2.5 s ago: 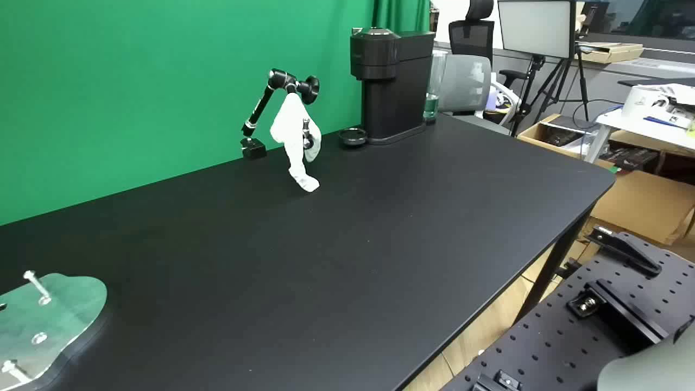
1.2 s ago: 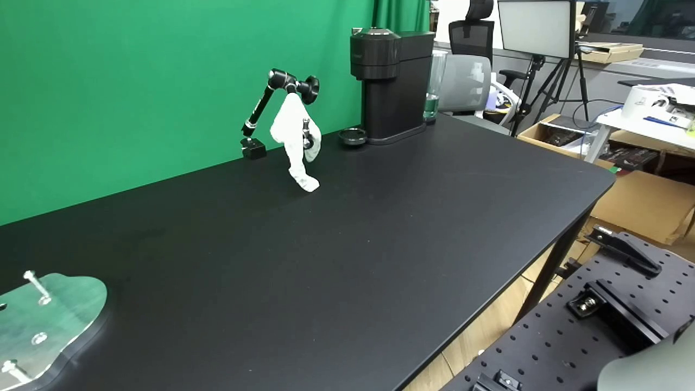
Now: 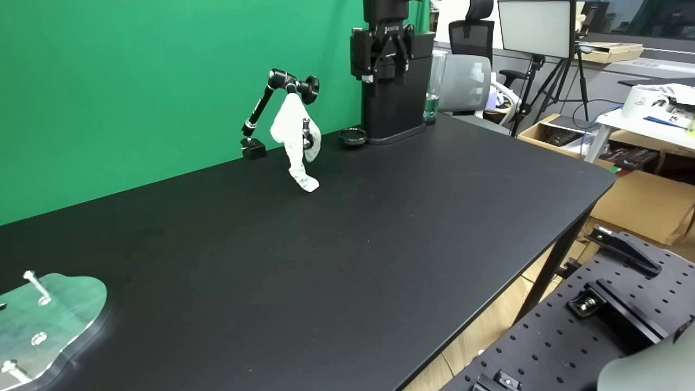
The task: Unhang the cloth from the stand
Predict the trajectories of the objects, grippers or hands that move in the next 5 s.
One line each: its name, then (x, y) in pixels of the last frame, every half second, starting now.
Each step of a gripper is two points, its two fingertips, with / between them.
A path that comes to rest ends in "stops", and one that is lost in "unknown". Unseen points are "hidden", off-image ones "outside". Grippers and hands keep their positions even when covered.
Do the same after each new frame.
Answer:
gripper: (399, 85)/(373, 95) (383, 92)/(376, 106) (352, 104)/(360, 118) (321, 104)/(341, 117) (309, 102)/(325, 120) (317, 106)/(321, 122) (317, 127)/(316, 132) (316, 132)/(316, 132) (319, 125)/(316, 132) (324, 115)/(320, 131) (327, 119)/(329, 138)

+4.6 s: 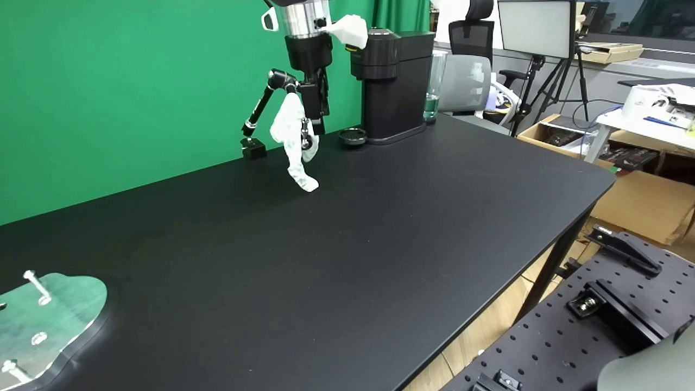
gripper: (324, 115)/(321, 133) (327, 119)/(330, 139) (317, 118)/(319, 139) (318, 130)/(318, 141) (320, 135)/(319, 137) (323, 126)/(322, 129) (327, 91)/(318, 105) (335, 87)/(311, 103) (334, 89)/(306, 106) (329, 116)/(299, 131) (311, 123)/(297, 129)

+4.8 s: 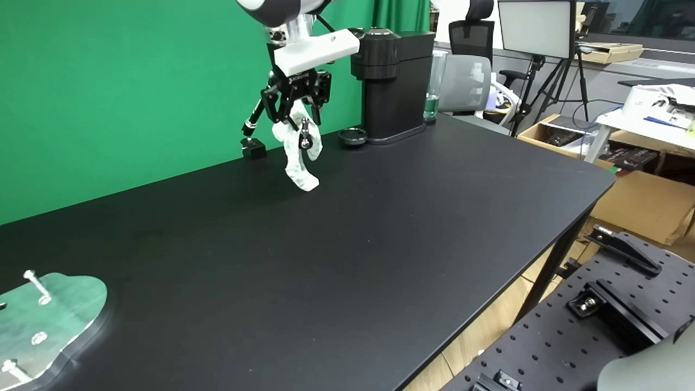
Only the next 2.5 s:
white cloth: (298, 142) (297, 139) (300, 139) (327, 156) (355, 173) (369, 182)
gripper: (317, 122)/(296, 131) (309, 124)/(306, 125) (316, 120)/(314, 121) (348, 111)/(346, 112) (383, 139)/(381, 141) (395, 157)/(387, 165)

